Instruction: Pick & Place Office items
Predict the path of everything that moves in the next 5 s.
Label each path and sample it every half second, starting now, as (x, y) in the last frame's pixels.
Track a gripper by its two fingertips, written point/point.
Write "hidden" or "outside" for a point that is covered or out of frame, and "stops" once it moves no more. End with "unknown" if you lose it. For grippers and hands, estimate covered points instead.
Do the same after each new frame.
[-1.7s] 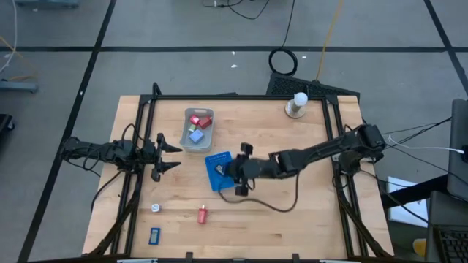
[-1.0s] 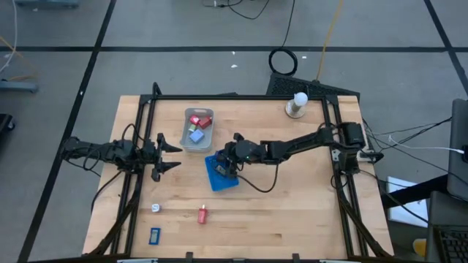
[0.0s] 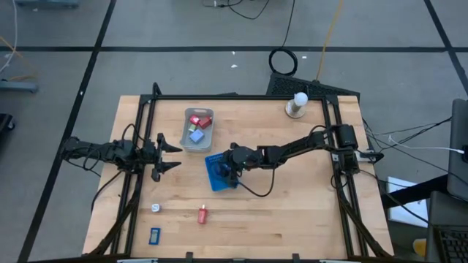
robot's left gripper: (182, 151)/(181, 164) (182, 151)/(181, 164) (182, 151)/(181, 164) (181, 145)/(181, 157) (180, 153)/(175, 162) (190, 155)/(187, 167) (190, 162)/(194, 167) (194, 193)/(203, 194) (188, 219)/(201, 219) (194, 222)/(207, 222) (192, 210)/(204, 212)
robot's right gripper: (215, 172)/(217, 162) (214, 169)/(217, 156) (218, 153)/(223, 139) (232, 136)/(239, 125) (233, 141)/(240, 131) (237, 148)/(244, 138) (259, 136)/(268, 126) (280, 136)/(287, 123) (283, 142)/(290, 129) stops

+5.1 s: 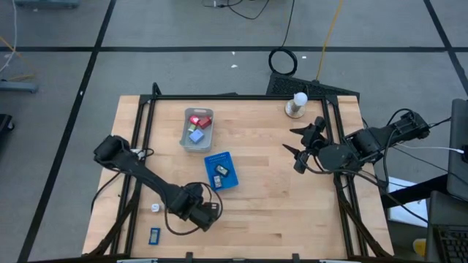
small red bottle: hidden hidden hidden hidden hidden hidden (201, 188) (192, 160) (184, 131) (180, 115) (185, 116)
robot's left gripper: (191, 210)/(204, 211) (196, 217)/(208, 220) (200, 221)/(211, 224) (196, 217)/(207, 220) (199, 216)/(204, 217) (204, 213)/(209, 214) (210, 194)/(215, 195) (203, 162)/(208, 163) (180, 125)/(185, 127) (186, 123)/(191, 124) (191, 127)/(195, 128)
robot's right gripper: (283, 144)/(289, 131) (283, 144)/(289, 131) (282, 144)/(289, 131) (281, 147)/(287, 134) (281, 149)/(286, 136) (281, 149)/(287, 136) (281, 149)/(287, 136) (274, 153)/(280, 142) (271, 142)/(279, 130) (271, 134)/(279, 123) (271, 134)/(279, 123)

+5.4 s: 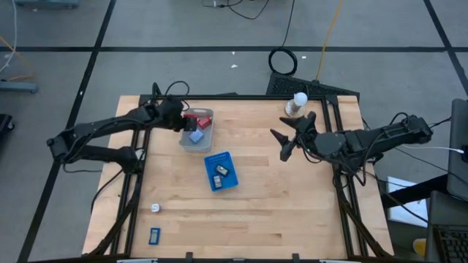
small red bottle: (189, 118) (192, 122) (194, 126) (198, 135) (198, 141) stops
robot's left gripper: (191, 124)/(195, 125) (195, 127)/(199, 128) (192, 127)/(203, 128) (199, 123)/(207, 124) (181, 126)/(188, 127) (167, 138)/(174, 142) (169, 163)/(175, 170) (161, 185)/(163, 197) (141, 191)/(141, 205) (146, 203)/(147, 217) (150, 202)/(153, 216)
robot's right gripper: (271, 130)/(279, 119) (271, 128)/(279, 118) (271, 128)/(279, 118) (271, 129)/(279, 118) (271, 129)/(279, 118) (269, 133)/(277, 122) (266, 150)/(271, 139) (266, 151)/(272, 145) (264, 156)/(267, 155) (269, 151)/(271, 145) (266, 166)/(268, 152)

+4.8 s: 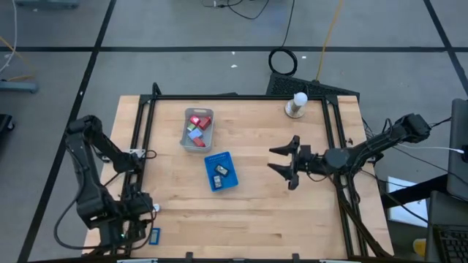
small white cube-shaped item: (156, 208) (156, 208) (156, 208) (156, 208) (156, 208) (156, 208) (160, 208) (163, 208) (165, 207) hidden hidden
robot's left gripper: (150, 205)/(152, 219) (145, 200)/(149, 213) (148, 201)/(149, 214) (149, 201)/(150, 214) (152, 200)/(153, 212) (157, 201)/(158, 213) (155, 205)/(156, 215) (155, 209)/(156, 215) (168, 206)/(170, 212) (187, 178)/(191, 182) (195, 155)/(199, 159)
robot's right gripper: (268, 163)/(269, 150) (267, 167)/(268, 154) (271, 164)/(272, 150) (271, 164)/(272, 151) (271, 164)/(272, 150) (271, 164)/(272, 150) (271, 164)/(272, 150) (271, 164)/(272, 150) (271, 163)/(272, 150) (271, 159)/(272, 147) (271, 153)/(273, 142)

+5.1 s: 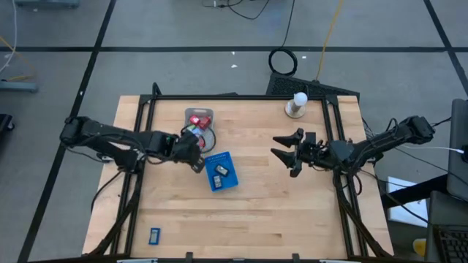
robot's left gripper: (195, 152)/(199, 156) (192, 131)/(196, 135) (193, 120)/(198, 124) (195, 125)/(199, 129) (187, 127)/(199, 137) (175, 136)/(187, 142) (170, 153)/(182, 156) (167, 170)/(179, 172) (157, 192)/(173, 196) (139, 215)/(155, 218) (135, 227)/(151, 233)
robot's right gripper: (271, 150)/(273, 139) (270, 141)/(273, 132) (271, 139)/(273, 130) (271, 138)/(274, 129) (271, 138)/(274, 129) (271, 139)/(273, 130) (270, 142)/(272, 132) (269, 148)/(269, 139) (268, 152)/(268, 143) stops

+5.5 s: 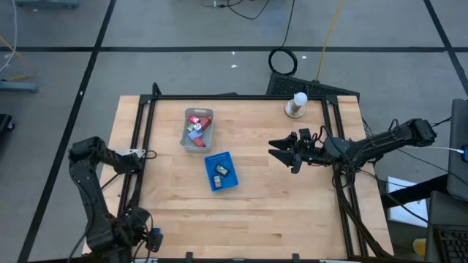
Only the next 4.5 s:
robot's left gripper: (141, 231)/(156, 236) (144, 229)/(155, 241) (147, 231)/(152, 248) (148, 234)/(152, 251) (161, 227)/(163, 245) (157, 217)/(158, 237) (152, 217)/(152, 239) (154, 219)/(154, 241) (155, 224)/(153, 246) (154, 224)/(151, 245)
robot's right gripper: (268, 150)/(268, 143) (268, 150)/(268, 143) (268, 147)/(269, 140) (267, 151)/(269, 140) (266, 148)/(268, 136) (274, 146)/(275, 135) stops

